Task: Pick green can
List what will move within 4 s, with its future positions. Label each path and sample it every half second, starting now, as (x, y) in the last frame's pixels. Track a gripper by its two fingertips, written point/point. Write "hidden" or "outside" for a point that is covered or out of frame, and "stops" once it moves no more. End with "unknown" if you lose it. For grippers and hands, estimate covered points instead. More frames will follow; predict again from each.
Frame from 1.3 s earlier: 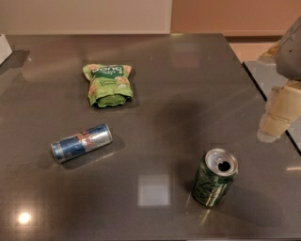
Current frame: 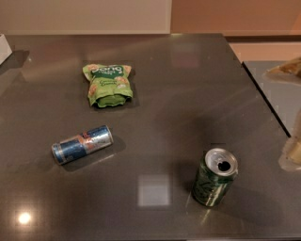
green soda can: (214, 177) (214, 177) (214, 177) (214, 177) (214, 177) (214, 177) (215, 172) (220, 145) (225, 111)
robot gripper: (265, 74)/(285, 168) (251, 90)/(273, 184) (237, 106)/(261, 200) (224, 119)/(249, 214) (214, 127)/(238, 223) (205, 145)/(219, 203) (202, 149)/(211, 189) (209, 121)/(216, 159) (217, 85)/(221, 121)

